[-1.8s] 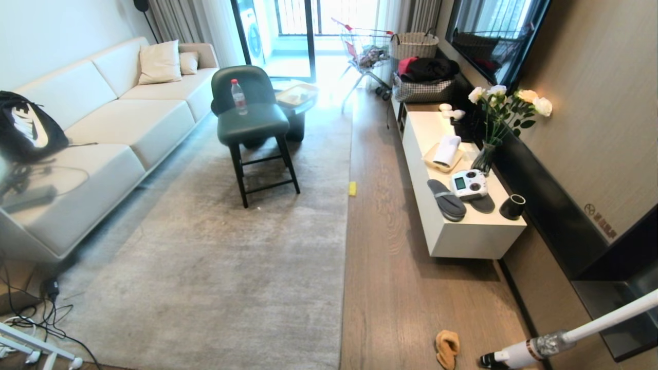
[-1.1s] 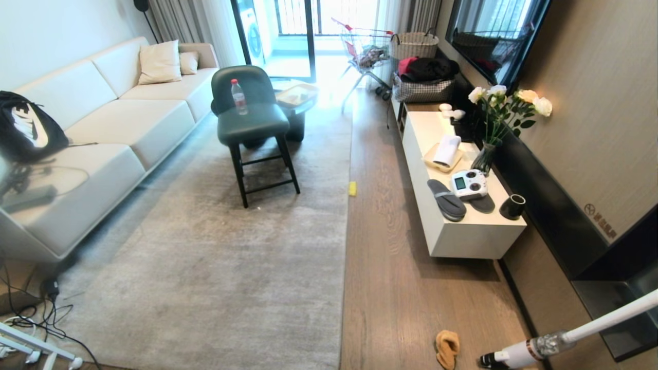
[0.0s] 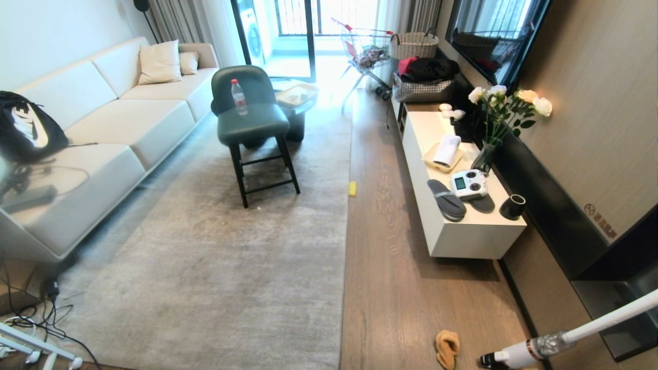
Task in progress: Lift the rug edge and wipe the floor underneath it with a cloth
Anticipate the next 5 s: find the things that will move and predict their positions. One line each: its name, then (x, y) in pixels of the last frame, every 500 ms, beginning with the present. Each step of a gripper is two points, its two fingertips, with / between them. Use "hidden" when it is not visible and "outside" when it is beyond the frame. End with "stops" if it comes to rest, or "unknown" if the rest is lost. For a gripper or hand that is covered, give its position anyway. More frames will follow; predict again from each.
light gray rug: (226, 247) (226, 247) (226, 247) (223, 245) (220, 244) (215, 240) (210, 236) (205, 232) (201, 226) stops

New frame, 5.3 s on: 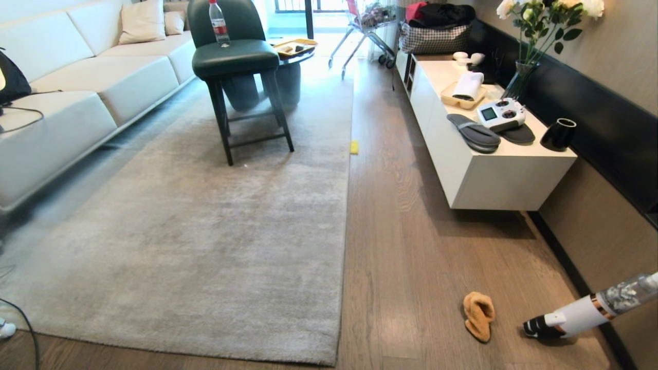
light gray rug: (199, 222) (199, 222) (199, 222) (199, 221) (196, 205) (192, 188) (189, 171) (186, 158) (179, 148) (174, 139) (173, 133)

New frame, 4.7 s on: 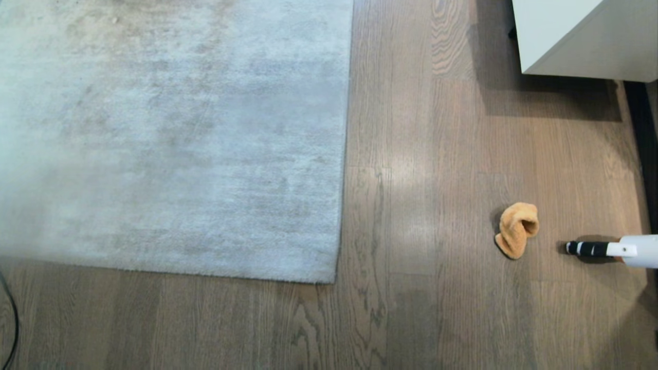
light gray rug: (173, 136) (173, 131) (173, 127) (173, 123) stops

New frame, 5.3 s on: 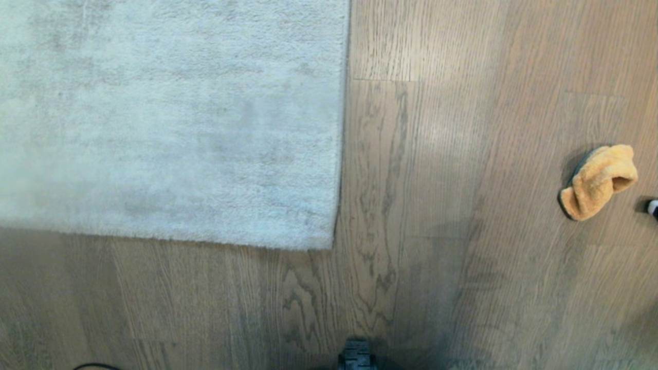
light gray rug: (173, 119) (161, 119) (147, 119) stops
robot's left gripper: outside outside outside outside outside outside outside outside (88, 364)/(89, 365) (128, 365)/(129, 367) outside

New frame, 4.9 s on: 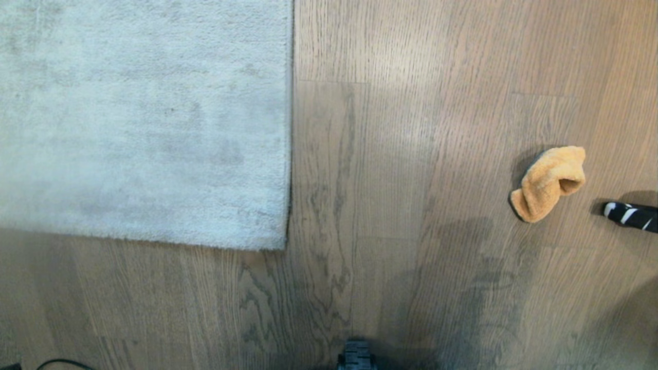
robot's left gripper: outside outside (227, 354)/(228, 355) (246, 299)/(247, 299) (271, 274)/(272, 274) (278, 275)/(284, 277) (258, 268)/(289, 278) (242, 256)/(282, 272) (246, 245)/(288, 263) (254, 229)/(295, 250) (254, 229)/(296, 253)

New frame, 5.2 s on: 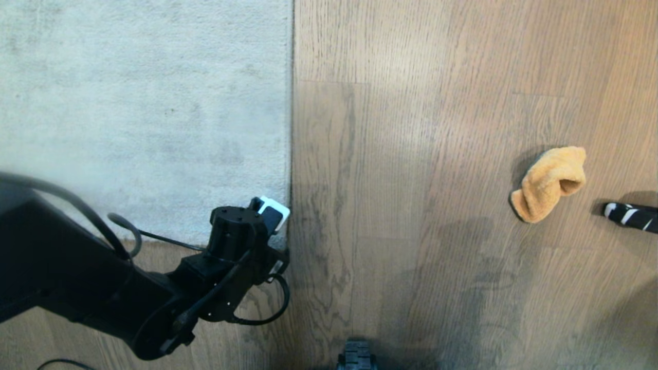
robot's left gripper: (251, 233)/(293, 257) (252, 235)/(294, 261) (255, 237)/(295, 265) (253, 250)/(292, 280) (241, 254)/(280, 283) (247, 236)/(285, 262) (247, 236)/(283, 262) (249, 231)/(286, 256) (256, 234)/(279, 249) (257, 237)/(275, 249) (248, 233)/(264, 242)

